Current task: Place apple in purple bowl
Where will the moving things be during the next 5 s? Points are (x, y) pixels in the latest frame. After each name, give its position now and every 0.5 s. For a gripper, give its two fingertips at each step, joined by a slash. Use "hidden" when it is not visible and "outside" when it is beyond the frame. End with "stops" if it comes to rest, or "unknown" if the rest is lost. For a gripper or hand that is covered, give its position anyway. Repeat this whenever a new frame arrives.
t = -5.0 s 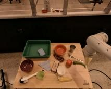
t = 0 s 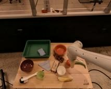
robot's right gripper: (72, 67)/(68, 57) (72, 67)/(68, 57) (72, 67)/(67, 57) (73, 67)/(67, 57) (73, 67)/(67, 57) (74, 67)/(68, 57) (73, 68)/(67, 58) (72, 66)/(68, 60) (70, 63)/(69, 62) (70, 62)/(69, 62) (69, 61)/(69, 60)

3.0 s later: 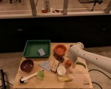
red apple: (69, 63) (69, 63) (69, 63) (69, 62) (69, 61) (67, 61) (64, 61) (61, 61) (59, 60) (56, 60) (53, 60)
robot's right gripper: (73, 68)/(67, 58) (72, 66)/(68, 60) (70, 63)/(69, 62) (70, 62)/(69, 62) (69, 61)/(69, 60) (68, 60)/(67, 59) (66, 60)/(65, 59) (63, 59)/(62, 59) (60, 59)/(60, 58) (58, 58)/(58, 58) (56, 58)/(55, 58)

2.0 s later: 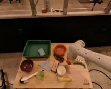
red apple: (69, 61) (67, 61) (64, 61) (61, 61) (59, 60) (56, 60) (53, 60) (51, 60) (48, 59) (46, 59) (43, 59)
robot's right gripper: (69, 61)/(69, 60) (68, 60)/(67, 59) (66, 60)/(65, 59) (63, 59)/(62, 59) (60, 59)/(60, 58) (58, 58)/(58, 58) (56, 58)/(55, 58) (53, 58)/(52, 58) (49, 58)/(48, 57) (46, 58)/(45, 57) (42, 58)/(41, 58)

